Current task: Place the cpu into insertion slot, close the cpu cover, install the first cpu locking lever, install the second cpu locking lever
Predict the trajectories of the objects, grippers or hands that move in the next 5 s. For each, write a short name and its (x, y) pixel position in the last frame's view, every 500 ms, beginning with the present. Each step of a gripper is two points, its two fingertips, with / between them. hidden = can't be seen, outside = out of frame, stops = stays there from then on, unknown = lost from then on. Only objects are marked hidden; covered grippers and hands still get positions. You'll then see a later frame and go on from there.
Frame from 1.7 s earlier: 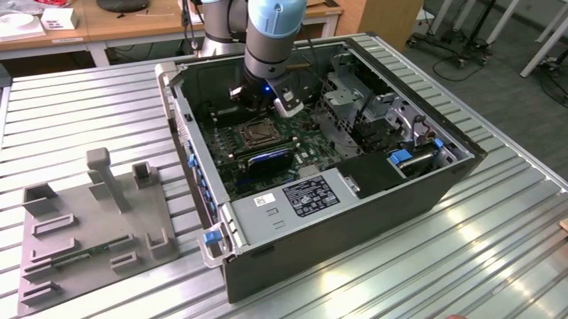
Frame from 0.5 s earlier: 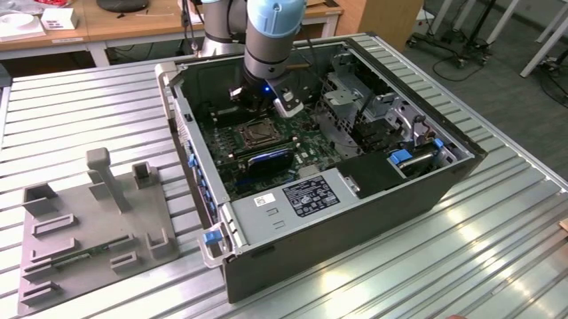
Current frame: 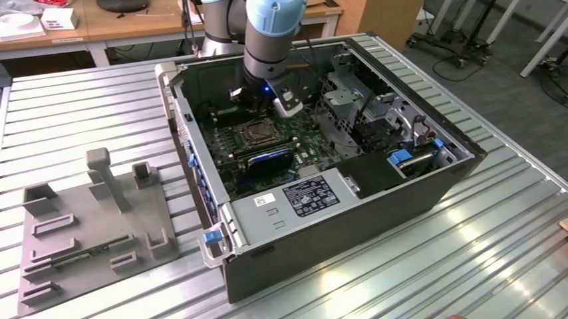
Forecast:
gripper: (257, 117)/(257, 117) (257, 116)/(257, 116) (256, 116)/(256, 116) (256, 115)/(256, 115) (256, 115)/(256, 115) (256, 115)/(256, 115) (252, 116)/(252, 116) (250, 116)/(250, 116) (248, 114)/(248, 114) (248, 112)/(248, 112) (248, 109)/(248, 109)

